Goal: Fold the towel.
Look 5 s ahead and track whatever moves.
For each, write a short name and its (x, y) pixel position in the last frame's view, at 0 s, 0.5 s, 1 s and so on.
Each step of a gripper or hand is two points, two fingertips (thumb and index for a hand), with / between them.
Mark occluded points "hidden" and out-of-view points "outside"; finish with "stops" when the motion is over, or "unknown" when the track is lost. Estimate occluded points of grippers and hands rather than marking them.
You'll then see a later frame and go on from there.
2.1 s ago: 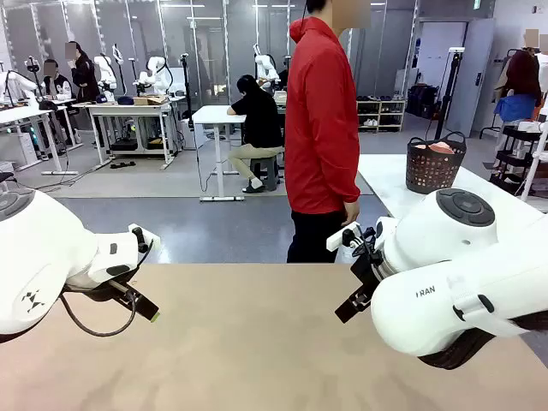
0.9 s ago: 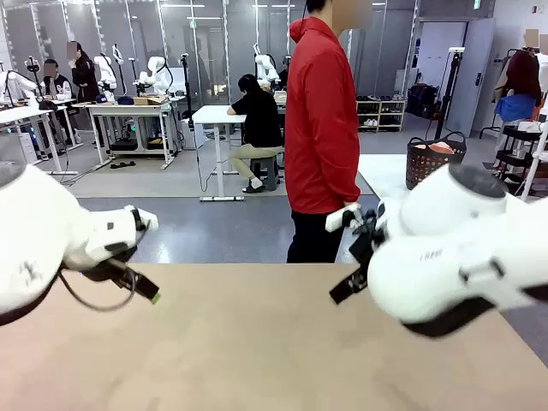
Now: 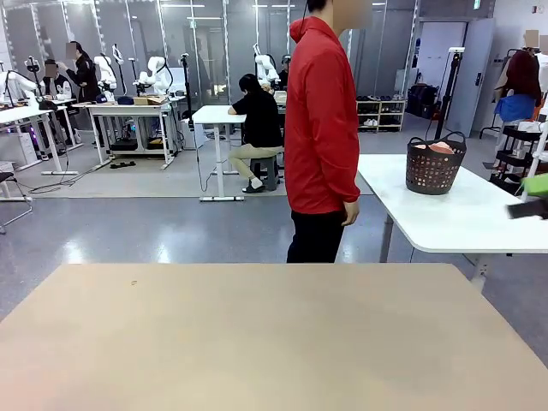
black perforated basket: (435, 165) (435, 165) (435, 165) (425, 168) (402, 173) (378, 179) (366, 196) (388, 223) (401, 242) (414, 262) (414, 266)
pink towel: (435, 164) (435, 164) (435, 164) (425, 166) (401, 173) (377, 179) (366, 198) (388, 225) (401, 245) (414, 264) (422, 220)
hand on the left: (354, 222)/(344, 225) (356, 218)/(347, 223) (397, 165)/(399, 180) (408, 137)/(416, 159) (372, 148)/(378, 167) (336, 158)/(340, 176) (323, 169)/(319, 188) (351, 187)/(346, 206) (379, 214)/(373, 229) (406, 241)/(400, 253) (397, 180)/(396, 194)
hand on the right: outside outside outside outside outside (371, 147)/(380, 151) outside (378, 185)/(391, 188) (393, 198)/(409, 201) (408, 211)/(426, 214) outside
robot's right gripper: (519, 216)/(539, 189) outside stops

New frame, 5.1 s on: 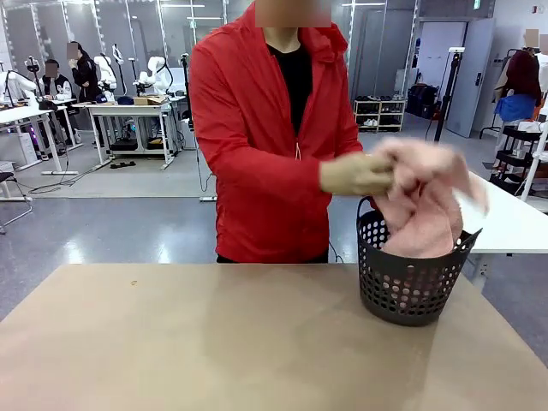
pink towel: (424, 208) (271, 116) (210, 175) (232, 264) (241, 300) (240, 282) (228, 273) (223, 285) (234, 268) (241, 254) (244, 254)
hand on the left: (393, 164)/(394, 178) (224, 26)/(214, 34) (218, 39)/(212, 49) (277, 185)/(260, 203) (285, 255)/(277, 266) (236, 205)/(234, 216) (184, 179)/(186, 193) (167, 217)/(171, 230) (155, 202)/(155, 219) (149, 181)/(146, 201) (156, 179)/(150, 199)
hand on the right: outside (418, 223)/(426, 217) (419, 222)/(422, 218) (411, 192)/(436, 196) (326, 203)/(339, 210) (281, 201)/(287, 211) (278, 212)/(280, 229) (309, 244)/(311, 256) (336, 213)/(335, 221) (348, 189)/(344, 198) (354, 191)/(352, 200)

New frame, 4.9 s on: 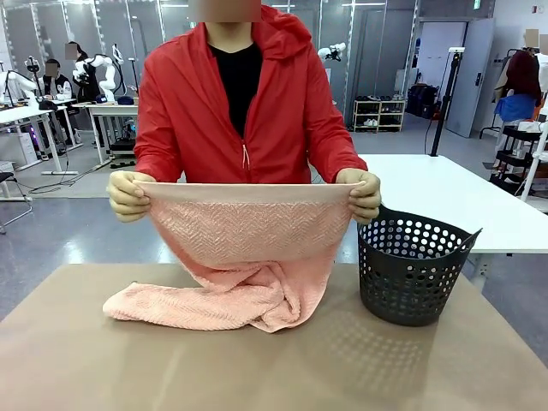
pink towel: (243, 254) (248, 251) (253, 250) (255, 250) (256, 249) (257, 248) (257, 246) stops
hand on the left: (154, 180)/(149, 199) (163, 176)/(154, 196) (167, 174)/(158, 194) (169, 173)/(160, 193) (170, 172)/(160, 193) (170, 169)/(161, 190) (169, 165)/(161, 185) (169, 163)/(161, 184) stops
hand on the right: (352, 192)/(349, 200) (360, 190)/(362, 199) (368, 190)/(369, 199) (371, 189)/(372, 198) (372, 187)/(373, 196) (372, 185)/(375, 195) (374, 183)/(379, 192) (374, 179)/(380, 189) (374, 176)/(380, 186) (375, 171)/(381, 181) (372, 171)/(378, 180)
robot's left gripper: outside outside outside (31, 196)/(40, 146) (32, 200)/(42, 150) (71, 190)/(85, 141) (127, 173)/(145, 133) (162, 172)/(176, 137) (180, 195)/(191, 165) (189, 204)/(192, 193) (189, 203)/(190, 200)
robot's right gripper: outside outside (505, 131)/(518, 160) (451, 153)/(462, 193) (449, 153)/(462, 194) (427, 143)/(440, 184) (381, 131)/(393, 166) (358, 139)/(366, 170) (341, 163)/(349, 191) (336, 185)/(341, 205) (337, 193)/(339, 204)

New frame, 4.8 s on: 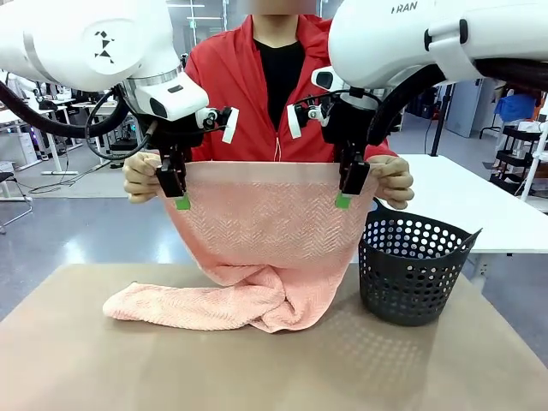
pink towel: (258, 242) (258, 242) (258, 243) (258, 244) (258, 244) (266, 240) (265, 232) (263, 227) (260, 229) (260, 216) (254, 172)
hand on the left: (168, 159)/(161, 180) (170, 161)/(163, 180) (167, 163)/(161, 182) (178, 218)/(170, 230) (188, 273)/(178, 279) (237, 268)/(226, 276) (262, 222)/(256, 234) (275, 190)/(273, 204) (287, 163)/(280, 176) (216, 128)/(210, 142) (175, 56)/(170, 69)
hand on the right: (372, 171)/(378, 181) (372, 170)/(378, 180) (370, 170)/(376, 179) outside outside outside outside outside outside (356, 151)/(361, 163) (297, 82)/(301, 103)
robot's left gripper: (185, 209)/(191, 190) (189, 204)/(191, 199) stops

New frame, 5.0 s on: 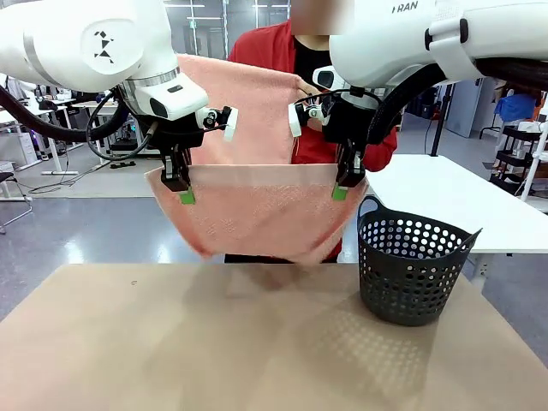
pink towel: (254, 172) (253, 213) (269, 187) (265, 191) (261, 196) (257, 199) (252, 199) (247, 199) (249, 198) (258, 197) (267, 196)
hand on the left: (175, 56)/(170, 69) (181, 122)/(178, 135) (219, 97)/(215, 106) (219, 86)/(219, 98) (220, 75)/(223, 90) (220, 64)/(228, 81) (186, 52)/(189, 68) (194, 62)/(198, 78) (204, 75)/(209, 90) (202, 83)/(204, 98) (201, 90)/(199, 106)
hand on the right: (297, 82)/(301, 103) (297, 129)/(295, 144) (329, 79)/(332, 92) (330, 136)/(335, 149) (332, 192)/(338, 206) (333, 249)/(342, 263) (339, 246)/(340, 260) (342, 227)/(336, 242) (344, 196)/(335, 211) (346, 151)/(342, 166) (347, 106)/(348, 120)

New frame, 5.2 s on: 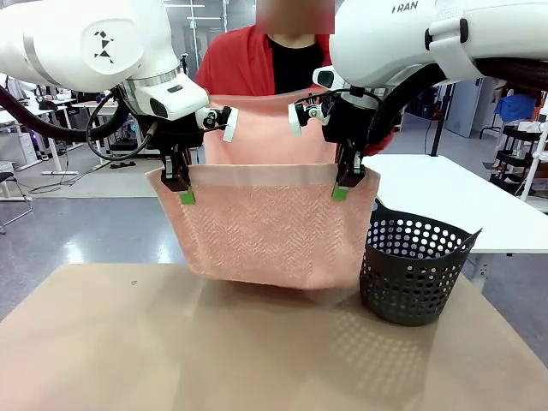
pink towel: (271, 196) (269, 213) (267, 230) (266, 240) (265, 240) (265, 239) (264, 236) (263, 231) stops
hand on the left: (200, 93)/(197, 109) (188, 118)/(184, 133) (175, 142)/(171, 157) (167, 156)/(162, 171) (166, 156)/(161, 170) (165, 155)/(160, 170) (162, 150)/(158, 165) (157, 143)/(155, 157) (155, 136)/(153, 150) (159, 139)/(157, 150) (161, 140)/(158, 150)
hand on the right: (348, 88)/(351, 102) (353, 117)/(355, 134) (359, 145)/(360, 166) (362, 163)/(361, 184) (361, 164)/(359, 180) (361, 164)/(356, 176) (362, 162)/(357, 172) (364, 157)/(361, 168) (366, 151)/(364, 162) stops
robot's left gripper: (191, 203)/(191, 202) (191, 203)/(191, 202) (191, 203)/(191, 202) (191, 203)/(191, 202) (191, 203)/(191, 202) (187, 200)/(192, 182) (174, 159)/(181, 126) (171, 169)/(179, 131) (183, 174)/(190, 140) (194, 179)/(194, 178) (191, 181)/(192, 178)
robot's right gripper: (338, 198)/(338, 199) (338, 198)/(338, 199) (338, 198)/(338, 199) (338, 198)/(338, 199) (338, 198)/(338, 199) (339, 175)/(342, 195) (349, 132)/(353, 160) (347, 131)/(352, 167) (340, 141)/(345, 174) (340, 169)/(341, 175) (340, 171)/(340, 171)

